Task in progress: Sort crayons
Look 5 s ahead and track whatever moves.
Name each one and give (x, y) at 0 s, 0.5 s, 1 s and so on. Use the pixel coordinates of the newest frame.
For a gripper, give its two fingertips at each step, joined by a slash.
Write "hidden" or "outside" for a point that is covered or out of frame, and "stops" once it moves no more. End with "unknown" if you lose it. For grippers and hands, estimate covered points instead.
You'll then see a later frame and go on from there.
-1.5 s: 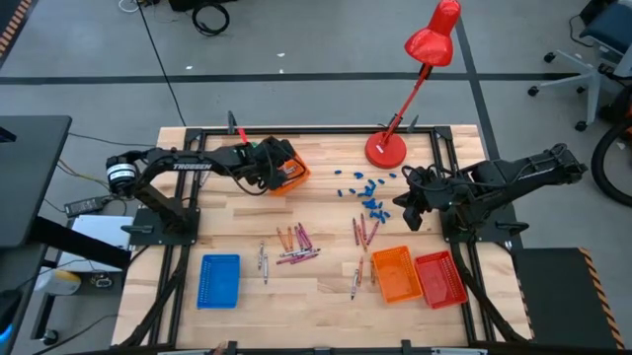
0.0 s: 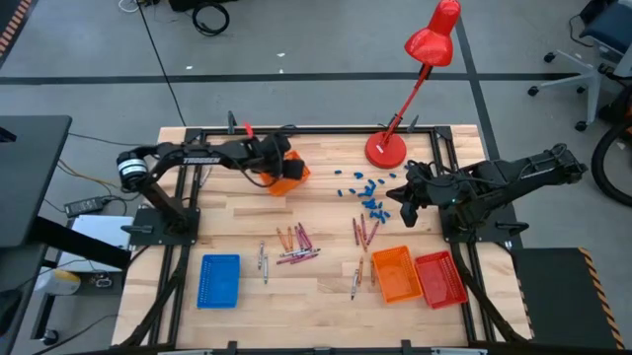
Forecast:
robot's left gripper: (289, 171)/(295, 172) (301, 161)/(309, 164) (291, 166)/(300, 167) (294, 171)/(302, 172) (293, 174)/(301, 175) (296, 177)/(298, 177) (301, 174)/(303, 175) (294, 178)/(295, 180) (287, 174)/(288, 183) (267, 152)/(270, 159) (223, 173)/(229, 176)

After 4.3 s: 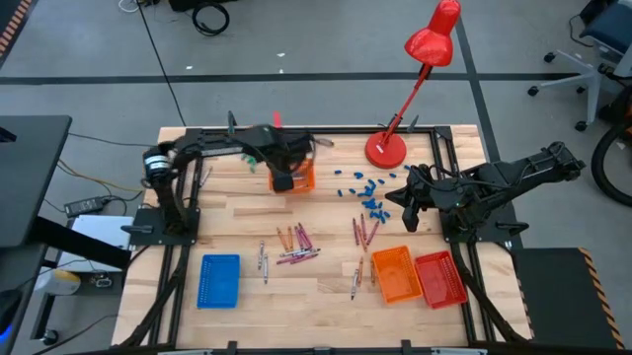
robot's left gripper: (281, 160)/(282, 168) (234, 163)/(240, 167) (215, 169)/(222, 174) (210, 168)/(218, 173) (227, 167)/(233, 172) (214, 164)/(219, 169) (205, 164)/(211, 168) (208, 169)/(213, 174) (234, 158)/(239, 162) (207, 176)/(212, 179) (206, 178)/(210, 182)
robot's right gripper: (386, 196)/(386, 196) (386, 196)/(386, 196) (386, 195)/(386, 195) (385, 189)/(385, 188) (384, 183)/(384, 183) (382, 186)/(383, 186) (383, 186)/(383, 185) (382, 185)/(382, 185) (382, 186)/(382, 186) stops

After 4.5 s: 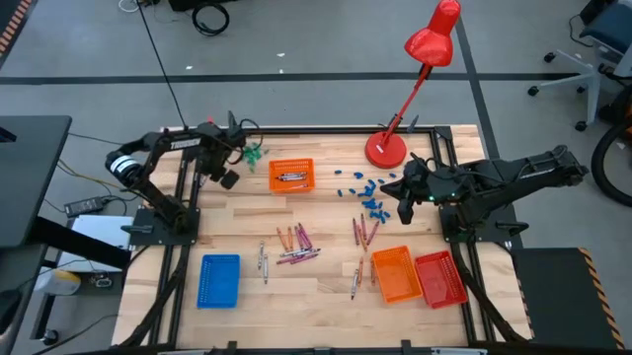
robot's left gripper: (207, 176)/(212, 179) (206, 178)/(210, 182) (209, 174)/(213, 177) (213, 169)/(220, 173) (211, 165)/(221, 170) (213, 167)/(222, 170) (231, 177)/(239, 180) (243, 172)/(251, 176) (247, 192)/(254, 198) (256, 235)/(264, 240) (257, 242)/(265, 245)
robot's right gripper: (381, 188)/(381, 188) (380, 190)/(380, 190) (380, 190)/(380, 190) (380, 192)/(380, 191) (379, 192)/(379, 192) (379, 196)/(379, 196) (379, 192)/(379, 192) (379, 195)/(379, 195) (379, 200)/(380, 200) (380, 204)/(380, 204) (381, 211)/(381, 211)

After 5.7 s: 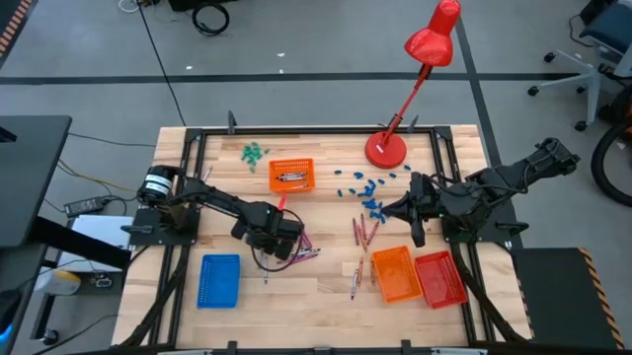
gray crayon: (261, 254) (263, 253) hidden hidden hidden hidden hidden hidden hidden (215, 280) (215, 280)
robot's left gripper: (260, 248)/(266, 251) (265, 246)/(266, 246) (284, 236)/(285, 237) (280, 247)/(279, 249) (244, 280)/(242, 281) (215, 285)/(213, 286) (219, 282)/(216, 283) (224, 281)/(216, 284) (250, 269)/(247, 278) (263, 252)/(269, 257) (270, 270)/(275, 273)
robot's right gripper: (382, 210)/(382, 210) (382, 210)/(382, 210) (382, 211)/(382, 210) (383, 212)/(383, 212) (384, 212)/(384, 212) (383, 202)/(383, 201) (383, 196)/(383, 195) (383, 195)/(383, 195) (382, 195)/(383, 195) (382, 200)/(382, 200) (383, 212)/(383, 212)

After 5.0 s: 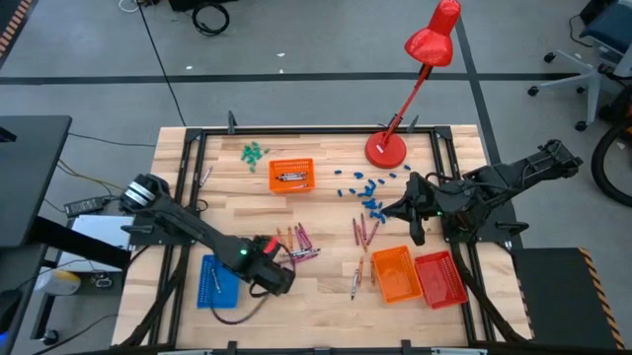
gray crayon: hidden (269, 269) (269, 269) (269, 268) hidden hidden hidden hidden hidden hidden (226, 275)
robot's left gripper: (270, 269)/(275, 272) (268, 263)/(272, 265) (266, 264)/(274, 268) (271, 269)/(272, 270) (272, 269)/(273, 269) (267, 268)/(268, 269) (223, 276)/(222, 277) (206, 279)/(205, 280) (216, 282)/(211, 285) (229, 250)/(225, 255) (231, 193)/(232, 196)
robot's right gripper: (383, 212)/(383, 212) (383, 213)/(383, 213) (383, 215)/(383, 214) (382, 214)/(382, 214) (381, 212)/(381, 212) (381, 208)/(381, 207) (381, 197)/(381, 197) (376, 197)/(376, 197) (365, 205)/(365, 205) (368, 200)/(368, 199) (359, 207)/(359, 206)

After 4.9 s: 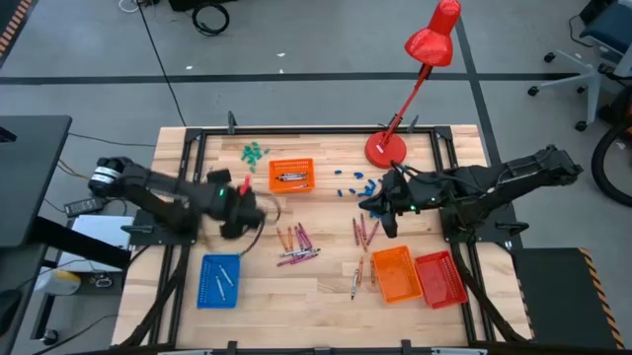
gray crayon: (205, 177) (205, 177) (205, 177) (205, 177) (205, 177) (205, 177) (205, 177) (207, 178) (207, 178) (210, 182) (216, 193)
robot's left gripper: (229, 197)/(230, 202) (225, 178)/(225, 178) (212, 166)/(213, 166) (208, 166)/(208, 166) (204, 169)/(205, 170) (211, 177)/(211, 177) (205, 171)/(205, 171) (212, 176)/(212, 176) (214, 166)/(215, 167) (207, 170)/(208, 170) (217, 179)/(217, 180)
robot's right gripper: (360, 206)/(360, 206) (358, 182)/(358, 181) (349, 167)/(349, 167) (344, 174)/(344, 174) stops

